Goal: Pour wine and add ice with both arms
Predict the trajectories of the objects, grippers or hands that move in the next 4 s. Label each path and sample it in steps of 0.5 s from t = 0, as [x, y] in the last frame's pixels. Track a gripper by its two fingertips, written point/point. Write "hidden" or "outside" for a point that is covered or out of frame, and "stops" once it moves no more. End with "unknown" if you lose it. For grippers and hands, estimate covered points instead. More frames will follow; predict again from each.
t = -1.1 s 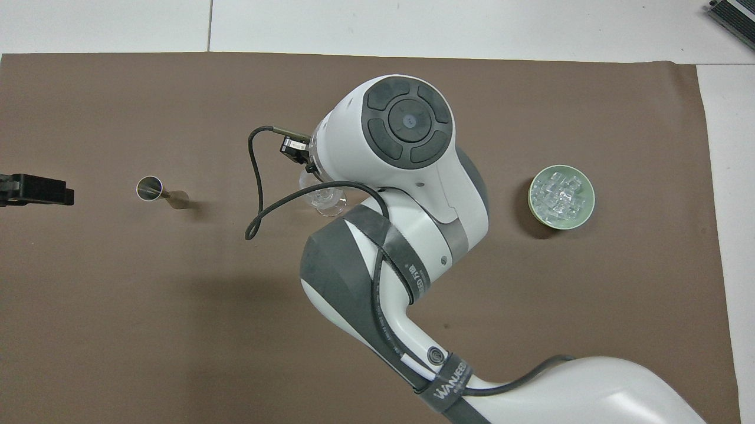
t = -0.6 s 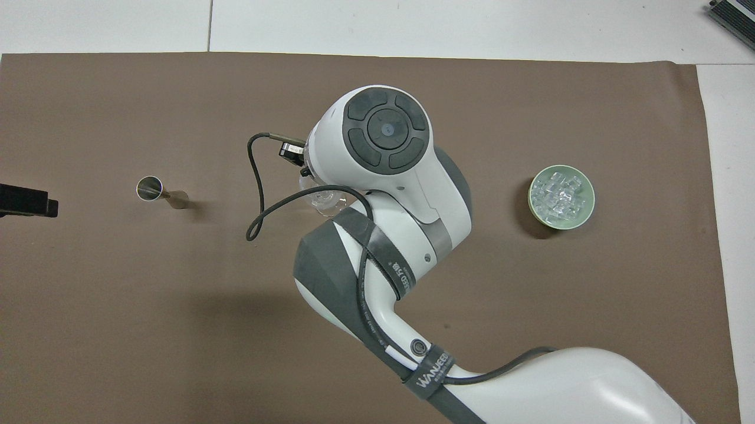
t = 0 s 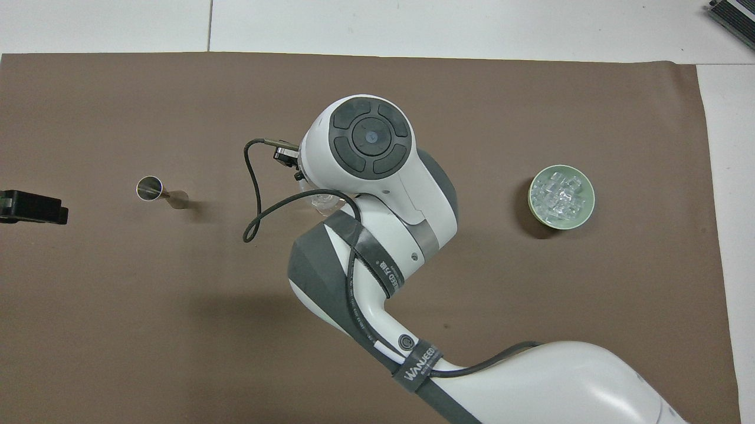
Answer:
robot's right gripper: [328, 175]/[304, 167] [327, 176]/[302, 168] [352, 166]/[303, 150] [426, 155]/[366, 135] [562, 128]/[491, 113] [622, 143]/[550, 132] [654, 184]/[581, 182] [667, 192]/[599, 195] [683, 197]/[615, 198]

